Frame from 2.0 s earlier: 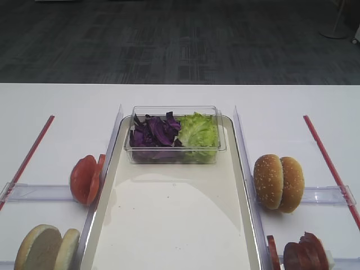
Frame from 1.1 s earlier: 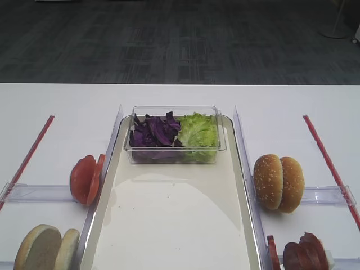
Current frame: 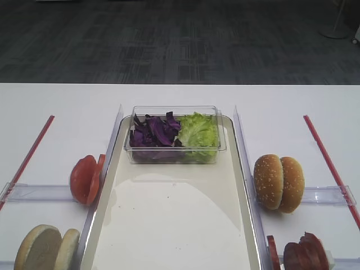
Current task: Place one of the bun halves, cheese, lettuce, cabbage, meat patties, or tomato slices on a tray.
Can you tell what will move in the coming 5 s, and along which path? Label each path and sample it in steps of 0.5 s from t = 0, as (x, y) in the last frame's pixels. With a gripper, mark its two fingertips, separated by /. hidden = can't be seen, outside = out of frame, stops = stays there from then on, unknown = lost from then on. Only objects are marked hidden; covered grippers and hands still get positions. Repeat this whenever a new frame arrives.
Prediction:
robot's left gripper: outside outside outside (19, 247)/(52, 268) (31, 249)/(67, 257) (41, 251)/(70, 256) (39, 248)/(66, 254) (57, 245)/(82, 251) (59, 242)/(83, 247) (58, 259)/(82, 265) (59, 260)/(77, 265)

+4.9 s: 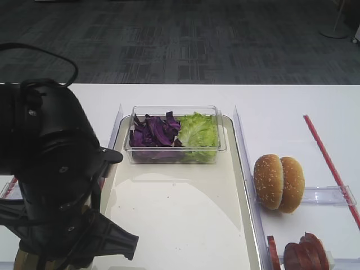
pale bottom bun half: (66, 255) hidden hidden (70, 245) (82, 238) (95, 229) (111, 221) (140, 211) (162, 209) (169, 216) (166, 213)
robot's left gripper: (60, 260)/(80, 265) (58, 262)/(70, 265) (58, 263)/(66, 265) (57, 258)/(65, 260) (60, 253)/(67, 255) (68, 238)/(75, 240) (106, 206)/(112, 206) (131, 184)/(136, 183) (157, 201)/(161, 199) (162, 214)/(166, 212) (158, 207)/(162, 205)

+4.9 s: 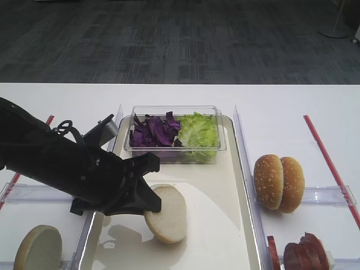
pale bottom bun half: (165, 214) (167, 212) (170, 214) (172, 219) (169, 222) (168, 223) stops
robot's left gripper: (159, 209)/(162, 207) (158, 199)/(162, 197) (165, 216)/(168, 214) (160, 218)/(181, 206) (157, 219)/(181, 207) (143, 225)/(170, 217) (125, 211)/(153, 208) (89, 200)/(118, 204) (41, 186)/(69, 196) outside/(20, 164) outside

